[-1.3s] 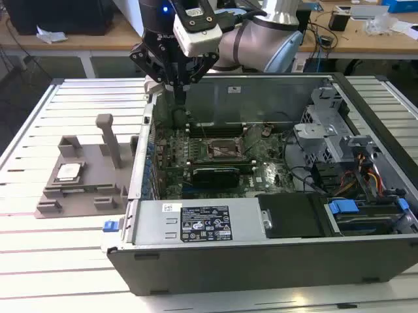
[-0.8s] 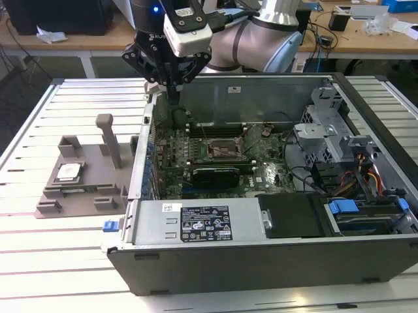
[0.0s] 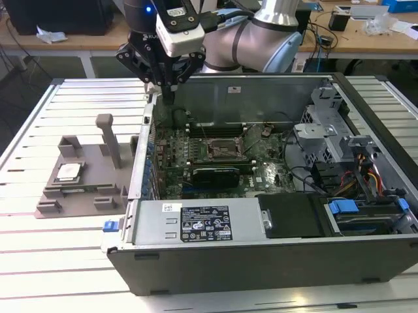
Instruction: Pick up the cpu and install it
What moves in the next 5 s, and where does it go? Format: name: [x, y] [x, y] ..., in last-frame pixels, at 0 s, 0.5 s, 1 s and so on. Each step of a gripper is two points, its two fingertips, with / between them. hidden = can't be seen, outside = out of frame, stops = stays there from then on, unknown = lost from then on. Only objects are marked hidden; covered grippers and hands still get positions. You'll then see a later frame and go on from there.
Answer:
gripper: [170, 102]/[169, 102] [164, 102]/[163, 102] [159, 102]/[159, 102] [154, 102]/[154, 102] [150, 103]/[150, 103] [146, 103]/[146, 103] [141, 103]/[140, 103] [134, 103]/[134, 103] [128, 103]/[127, 103] [121, 103]/[121, 103] [115, 103]/[115, 103]

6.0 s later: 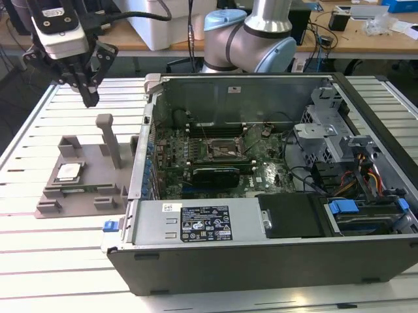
gripper: [94, 104]/[94, 104] [73, 104]/[73, 104] [54, 105]/[54, 105] [37, 105]/[37, 105] [26, 105]/[26, 105] [16, 106]/[16, 106] [15, 106]/[15, 106] [15, 106]/[15, 106] [15, 106]/[15, 106] [24, 105]/[5, 105] [31, 104]/outside

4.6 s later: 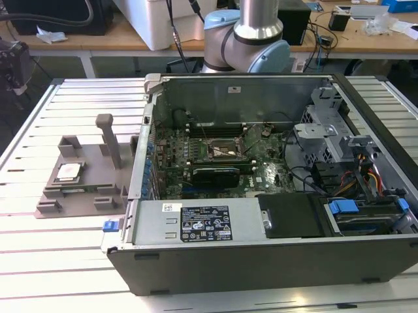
gripper: [25, 105]/[5, 105] [31, 104]/outside [29, 108]/outside [29, 108]/outside [29, 109]/outside [30, 111]/outside [31, 112]/outside [33, 116]/outside [34, 119]/[0, 119] [36, 121]/[2, 121] [38, 124]/[4, 124]

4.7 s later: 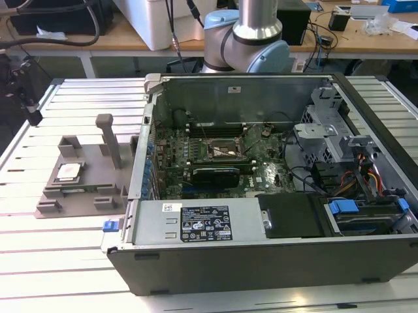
gripper: [37, 122]/[3, 123] [38, 125]/[5, 126] [40, 127]/[7, 127] [42, 127]/[10, 127] [45, 129]/[14, 130] [47, 131]/[16, 132] [49, 134]/[18, 134] [51, 138]/[21, 138] [53, 140]/[22, 140] [54, 142]/[24, 142] [55, 145]/[25, 145]

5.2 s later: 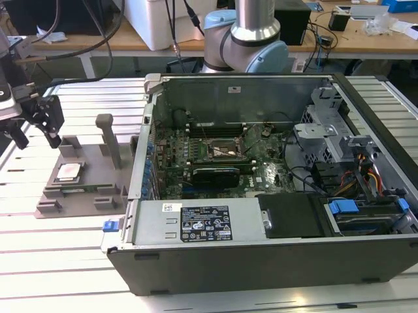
gripper: [56, 146]/[26, 146] [57, 147]/[27, 148] [58, 150]/[29, 150] [59, 152]/[30, 152] [61, 156]/[32, 156] [63, 159]/[35, 160] [67, 160]/[39, 161] [69, 160]/[41, 163] [74, 165]/[47, 168] [78, 167]/[51, 170] [80, 169]/[53, 172]

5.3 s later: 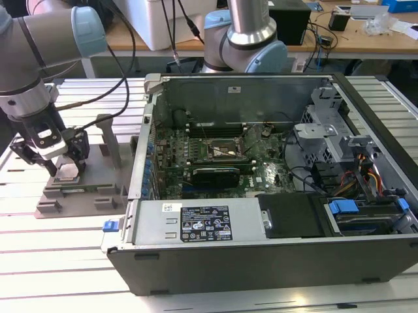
square silver CPU: [69, 171] [69, 171] [68, 171] [67, 171] [67, 171] [67, 171] [67, 170] [65, 167] [64, 165] stops

